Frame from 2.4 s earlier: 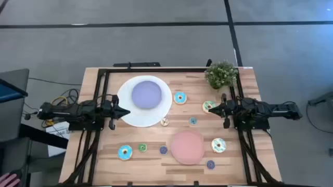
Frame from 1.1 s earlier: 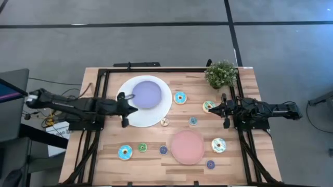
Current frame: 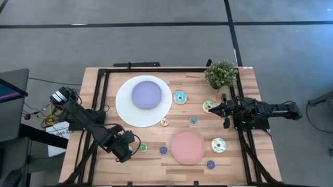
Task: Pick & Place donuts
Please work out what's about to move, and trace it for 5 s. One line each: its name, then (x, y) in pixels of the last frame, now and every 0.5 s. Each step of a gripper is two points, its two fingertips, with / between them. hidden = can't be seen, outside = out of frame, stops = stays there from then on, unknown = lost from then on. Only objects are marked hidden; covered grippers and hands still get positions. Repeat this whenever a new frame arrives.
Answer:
large blue donut: (125, 152) (125, 152) (125, 152) (125, 152) (125, 152) (125, 152) (125, 152) (128, 152) (137, 146) (148, 135) (150, 108)
robot's left gripper: (126, 143)/(127, 146) (123, 143)/(125, 151) (124, 143)/(125, 152) (124, 144)/(126, 153) (124, 145)/(125, 151) (124, 146)/(125, 151) (124, 147)/(125, 151) (123, 148)/(124, 152) (128, 146)/(129, 151) (147, 128)/(148, 133) (149, 100)/(150, 105)

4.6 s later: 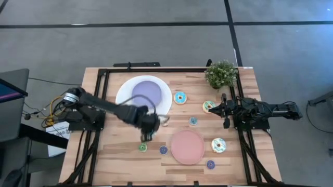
large blue donut: (150, 133) (149, 102) (144, 99) (139, 96) (138, 96) (138, 96) hidden hidden hidden hidden (138, 96)
robot's left gripper: (150, 122)/(151, 127) (148, 97)/(149, 101) (140, 89)/(141, 93) (138, 91)/(139, 94) (136, 91)/(138, 95) (136, 90)/(138, 95) (136, 90)/(138, 96) (137, 88)/(139, 94) (142, 94)/(145, 101) (147, 113)/(149, 120) (146, 119)/(147, 125)

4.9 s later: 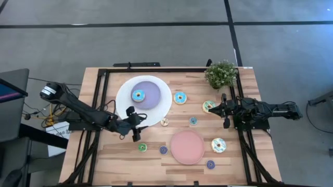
robot's left gripper: (146, 119)/(148, 126) (144, 117)/(146, 124) (144, 117)/(145, 124) (147, 120)/(147, 127) (147, 120)/(147, 125) (152, 123)/(151, 128) (150, 117)/(149, 121) (140, 113)/(139, 117) stops
robot's right gripper: (208, 111)/(208, 111) (208, 111)/(208, 111) (209, 109)/(209, 109) (198, 110)/(198, 110) (188, 110)/(188, 110) (190, 112)/(190, 112) (192, 120)/(196, 115) (191, 121)/(197, 116) (189, 122)/(195, 117) stops

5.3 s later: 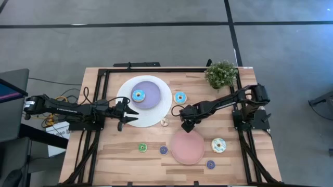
robot's left gripper: (139, 114)/(138, 118) (139, 114)/(138, 118) (139, 114)/(138, 118) (139, 115)/(138, 119) (139, 115)/(138, 119) (139, 115)/(138, 119) (139, 114)/(138, 118) (140, 110)/(141, 114) (144, 113)/(145, 118) (148, 115)/(148, 120) (152, 122)/(153, 126)
robot's right gripper: (189, 125)/(195, 120) (190, 124)/(194, 120) (191, 133)/(195, 130) (193, 145)/(198, 141) (192, 145)/(198, 140) (192, 140)/(197, 134) (196, 133)/(198, 128) (198, 125)/(198, 124) (193, 119)/(193, 119) (193, 116)/(194, 115) (194, 116)/(194, 116)

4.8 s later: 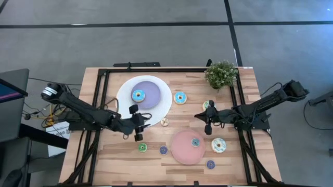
robot's left gripper: (150, 119)/(151, 124) (158, 126)/(159, 130) (163, 125)/(163, 130) (163, 120)/(164, 127) (164, 115)/(165, 125) (165, 117)/(167, 126) (165, 118)/(167, 127) (165, 119)/(167, 126) (171, 118)/(172, 126) (185, 129)/(185, 137) (186, 134)/(186, 142)

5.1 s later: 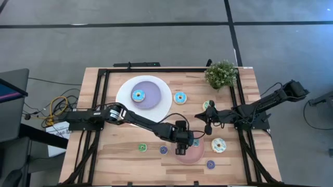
robot's left gripper: (186, 135)/(186, 142) (186, 134)/(186, 144) (187, 132)/(186, 143) (170, 126)/(169, 136) (148, 115)/(150, 125) (138, 108)/(141, 117) (140, 114)/(141, 124) (140, 116)/(140, 127) stops
robot's right gripper: (195, 116)/(195, 116) (195, 116)/(195, 116) (195, 116)/(195, 116) (195, 116)/(195, 116) (194, 115)/(194, 115) (188, 103)/(189, 102) (175, 95)/(181, 90) (181, 97)/(186, 92) stops

